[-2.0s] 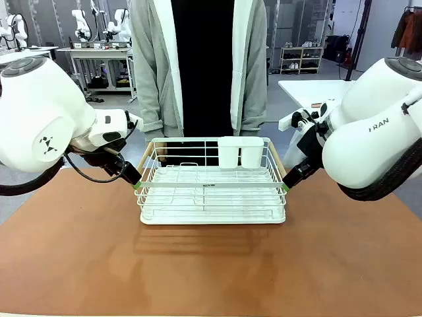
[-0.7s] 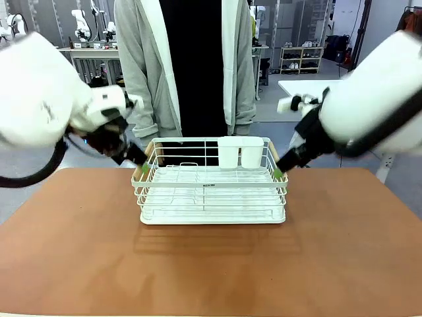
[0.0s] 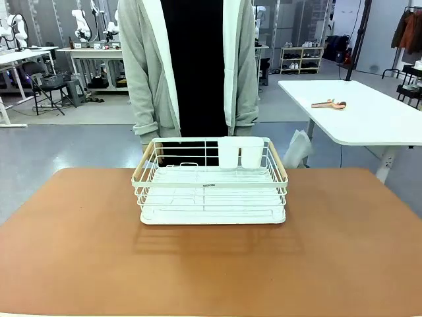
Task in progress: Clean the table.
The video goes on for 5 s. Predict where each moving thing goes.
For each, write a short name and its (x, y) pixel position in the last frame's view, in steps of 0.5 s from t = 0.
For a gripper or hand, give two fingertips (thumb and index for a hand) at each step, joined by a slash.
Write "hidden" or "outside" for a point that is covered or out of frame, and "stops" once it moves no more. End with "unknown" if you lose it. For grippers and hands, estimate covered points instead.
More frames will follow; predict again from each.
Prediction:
pink lint roller: (331, 104) (331, 104) (331, 104) (331, 104) (319, 101) (220, 114) (207, 102) (241, 104) (276, 110) (312, 117) (324, 120)
hand on the left: (162, 155)/(160, 162) (165, 158)/(163, 166) (193, 160)/(191, 168) (239, 147)/(234, 155) (228, 148)/(223, 156) (198, 129)/(199, 143) (190, 97)/(196, 114) (213, 101)/(222, 119) (197, 122)/(202, 136) (182, 143)/(182, 154) (171, 153)/(169, 161)
hand on the right: (237, 150)/(240, 158) (235, 144)/(238, 153) (281, 112)/(284, 120) (312, 102)/(317, 107) (311, 103)/(310, 110) (229, 110)/(228, 116) (211, 97)/(213, 105) (238, 100)/(235, 109) (275, 105)/(271, 115) (311, 110)/(307, 121) (324, 112)/(318, 124)
robot's right gripper: outside (421, 149)/outside outside outside outside outside outside outside outside outside (409, 145)/(417, 105)

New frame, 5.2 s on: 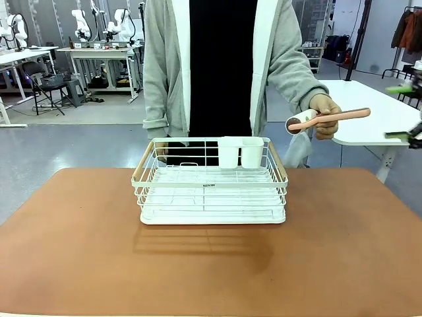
white wire dish rack: (211, 181) (211, 181) (211, 181) (211, 181) (211, 181) (211, 181) (211, 176) (212, 167) (212, 158) (207, 148) (200, 137)
pink lint roller: (322, 120) (313, 118) (313, 118) (315, 117) stops
hand on the left: (167, 155)/(166, 162) (161, 155)/(159, 163) (160, 156)/(158, 164) (159, 155)/(156, 164) (155, 153)/(151, 163) (152, 151)/(146, 163) (153, 146)/(149, 158) (157, 138)/(158, 150) (161, 130)/(166, 142) (158, 124)/(163, 137) (154, 119)/(157, 133)
hand on the right: (322, 112)/(315, 124) (313, 111)/(307, 123) (313, 111)/(307, 123) (310, 117)/(305, 129) (299, 132)/(297, 144) (288, 148)/(288, 160) (281, 149)/(280, 161) (276, 142)/(272, 154) (272, 135)/(265, 147) (263, 128)/(255, 139) (252, 121)/(245, 132)
robot's right gripper: (378, 132)/(378, 91) (336, 131)/(328, 93) (331, 127)/(324, 97) (327, 117)/(324, 106) (327, 111)/(327, 111) (328, 115)/(327, 107) stops

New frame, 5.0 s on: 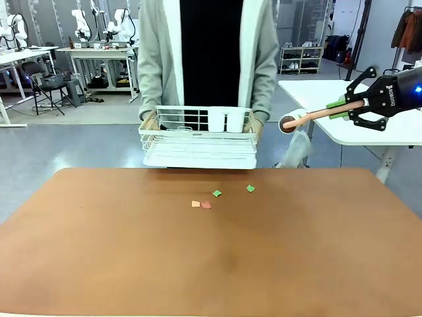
white wire dish rack: (200, 137) (188, 124) (195, 128) (201, 131) (202, 133) (200, 135) (200, 135) (200, 135) (202, 135) (204, 135) (205, 135)
pink lint roller: (317, 116) (335, 139) (318, 153) (300, 167) (292, 179) (290, 189) (291, 189) (283, 189) (264, 188) (243, 188) (223, 188)
green paper scrap: (251, 188) (251, 188) (251, 188) (251, 188) (251, 188) (251, 188) (251, 188) (251, 188) (244, 187) (227, 185) (210, 183)
green paper scrap: (217, 193) (217, 193) (217, 193) (217, 193) (217, 193) (217, 193) (217, 193) (217, 193) (214, 193) (205, 192) (197, 191)
red paper scrap: (206, 205) (206, 205) (206, 205) (206, 205) (206, 205) (206, 205) (206, 205) (206, 205) (204, 204) (198, 201) (193, 198)
orange paper scrap: (196, 204) (196, 204) (196, 204) (196, 204) (196, 204) (196, 204) (196, 204) (196, 204) (194, 203) (189, 202) (185, 200)
hand on the left: (154, 119)/(157, 133) (144, 108)/(151, 120) (152, 112)/(158, 124) (159, 115)/(164, 128) (160, 117)/(165, 131) (158, 118)/(163, 131) (158, 118)/(163, 131) (158, 118)/(163, 132) (160, 119)/(165, 132) (162, 118)/(167, 132) (164, 118)/(169, 131)
hand on the right: (252, 121)/(245, 132) (236, 112)/(229, 122) (242, 115)/(235, 126) (248, 118)/(241, 129) (248, 119)/(242, 131) (246, 120)/(240, 132) (246, 120)/(240, 132) (246, 120)/(240, 132) (247, 121)/(241, 133) outside outside
robot's right gripper: (331, 116)/(329, 108) (349, 133)/(344, 128) (322, 166)/(318, 163) (311, 163)/(306, 159) (306, 173)/(301, 169) (304, 182)/(300, 178) (304, 182)/(300, 178) (304, 182)/(299, 178) (266, 182)/(261, 179) (215, 186)/(210, 182) (208, 186)/(203, 182)

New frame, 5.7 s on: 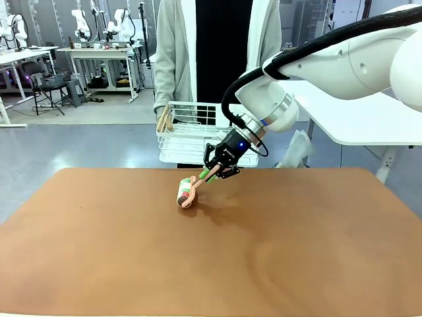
white wire dish rack: (208, 135) (207, 135) (207, 135) (210, 133) (212, 128) (206, 130) (202, 140) (206, 161) (208, 178) stops
pink lint roller: (194, 188) (195, 188) (290, 170) (347, 179) (358, 182) stops
orange paper scrap: (178, 197) (179, 195) (274, 176) (330, 181) (340, 183) stops
hand on the left: (167, 118)/(171, 131) (166, 118)/(171, 131) (164, 118)/(169, 131) (166, 116)/(170, 129) (165, 111)/(165, 125) (155, 112)/(154, 127) (147, 119)/(145, 136) (147, 134)/(140, 153) (147, 146)/(134, 165) (153, 148)/(147, 158) (180, 154)/(177, 162)
hand on the right: outside outside (254, 121)/(248, 133) (258, 118)/(251, 131) (261, 115)/(256, 127) (259, 114)/(254, 127) (258, 118)/(255, 133) (267, 133)/(269, 150) (275, 145)/(279, 161) (284, 150)/(281, 163) (275, 154)/(274, 162)
robot's right gripper: (208, 186)/(203, 182) (211, 180)/(206, 177) (311, 158)/(303, 157) (371, 165)/(362, 165) (372, 170)/(363, 170) stops

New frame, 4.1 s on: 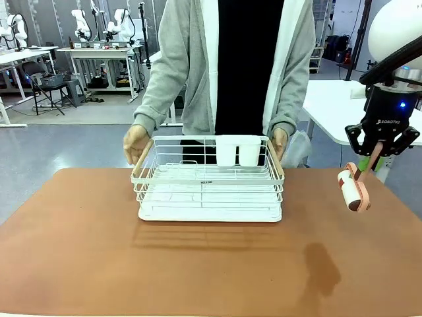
pink lint roller: (358, 181) (358, 181) (359, 179) (351, 174) (332, 171) (322, 175) (318, 180) (319, 190) (319, 194) stops
green paper scrap: hidden hidden hidden hidden (343, 174) (332, 178) (327, 182) (329, 189) stops
green paper scrap: hidden hidden hidden hidden (329, 183) (317, 184) (311, 187) (312, 191) hidden hidden hidden
red paper scrap: hidden hidden hidden hidden (323, 187) (310, 186) (304, 187) (304, 192) hidden hidden hidden
hand on the left: (146, 145)/(131, 164) (160, 150)/(155, 159) (179, 154)/(176, 162) (169, 155)/(166, 163) (157, 156)/(154, 164) (156, 156)/(153, 164) (164, 154)/(162, 163) (170, 154)/(167, 162) stops
hand on the right: (276, 144)/(278, 160) (282, 151)/(280, 163) (272, 154)/(270, 162) (254, 154)/(254, 162) (242, 152)/(243, 160) (241, 152)/(242, 160) (246, 152)/(247, 160) (251, 152)/(252, 160) stops
robot's right gripper: (373, 169)/(363, 169) (373, 169)/(363, 169) (373, 169)/(363, 169) (370, 159)/(361, 156) (335, 169)/(331, 164) (324, 173)/(323, 167) (320, 178)/(319, 172) (332, 193)/(325, 170) (342, 209)/(333, 183) (347, 203)/(337, 176) (347, 203)/(337, 177)

